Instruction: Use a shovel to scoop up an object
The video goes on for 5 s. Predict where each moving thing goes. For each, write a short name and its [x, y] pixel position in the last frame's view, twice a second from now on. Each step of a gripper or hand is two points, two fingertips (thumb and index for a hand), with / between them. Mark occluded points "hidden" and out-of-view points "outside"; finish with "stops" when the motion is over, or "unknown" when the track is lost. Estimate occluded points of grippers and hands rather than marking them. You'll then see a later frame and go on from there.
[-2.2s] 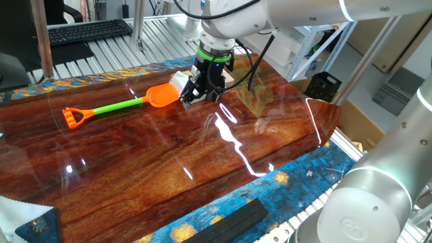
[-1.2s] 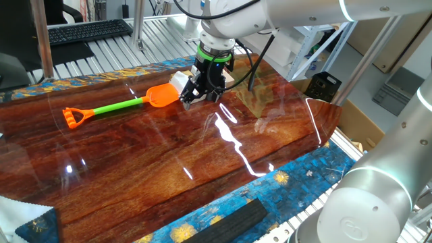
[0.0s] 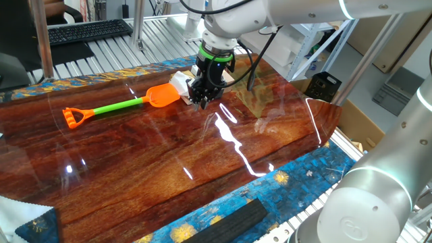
gripper: [195, 110]/[201, 108] [195, 110]/[200, 109] [195, 110]/[200, 109] [195, 110]/[200, 109] [195, 110]/[200, 109] [198, 109]/[198, 109] [198, 109]/[198, 109] [196, 110]/[196, 110] [186, 111]/[186, 111] [173, 113]/[173, 113] [164, 114]/[164, 114]

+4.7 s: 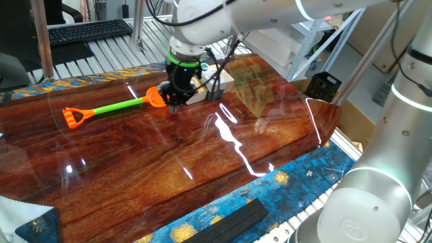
blue tissue pack: hidden hidden [121, 32] [121, 35] [104, 41] [99, 42] [98, 43] [97, 44] stops
human hand: outside outside [106, 21]/[115, 50] [107, 26]/[115, 52] [92, 31]/[97, 53] [86, 30]/[92, 55] [84, 28]/[92, 58] outside outside outside outside
gripper: [169, 113]/[169, 113] [160, 113]/[160, 113] stops

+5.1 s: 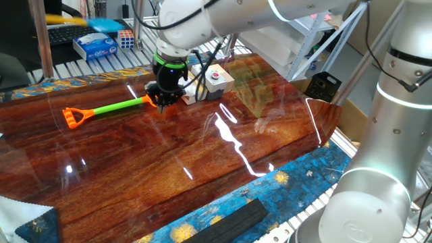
blue toy shovel with yellow shaft: [81, 22] [85, 28] [90, 35] [92, 40] stops
gripper: [159, 113]/[159, 113] [159, 112]/[159, 112] [159, 113]/[159, 113] [159, 113]/[159, 113] [157, 112]/[158, 112] [148, 106]/[148, 106] [137, 102]/[143, 103] [130, 99]/[136, 101] [122, 94]/[131, 99] [117, 91]/[125, 97] [116, 91]/[123, 98]

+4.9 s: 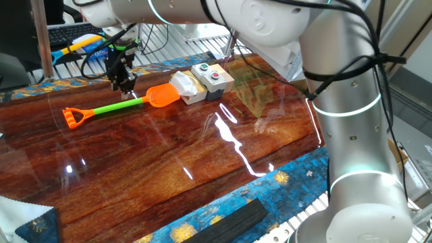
gripper: [116, 91]/[123, 98] [116, 91]/[121, 98] [116, 93]/[120, 97] [119, 95]/[119, 95] [118, 95]/[118, 95] [118, 95]/[118, 95] [118, 95]/[118, 95] [117, 94]/[118, 95] [109, 91]/[112, 94] [109, 93]/[112, 97] [108, 94]/[111, 98]

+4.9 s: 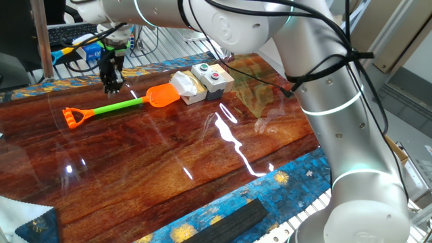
gripper: [108, 94]/[111, 98] [108, 94]/[112, 101] [110, 97]/[115, 104] [114, 101]/[119, 108] [115, 105]/[120, 112] [114, 104]/[119, 111] [114, 105]/[118, 113] [114, 107]/[119, 114] [115, 108]/[119, 115] [115, 109]/[119, 116] [115, 109]/[117, 112]

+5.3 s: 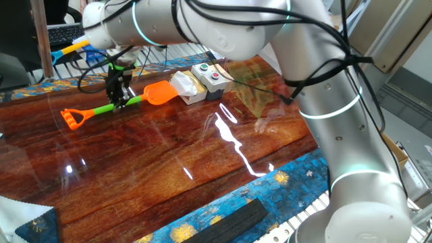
gripper: [113, 107]/[115, 110] [112, 105]/[114, 108] [112, 102]/[115, 105] [113, 100]/[115, 103] [113, 101]/[116, 104] [113, 102]/[115, 105] [113, 102]/[115, 105] [114, 102]/[117, 105] [115, 102]/[117, 105] [118, 101]/[120, 104] [120, 99]/[122, 102]

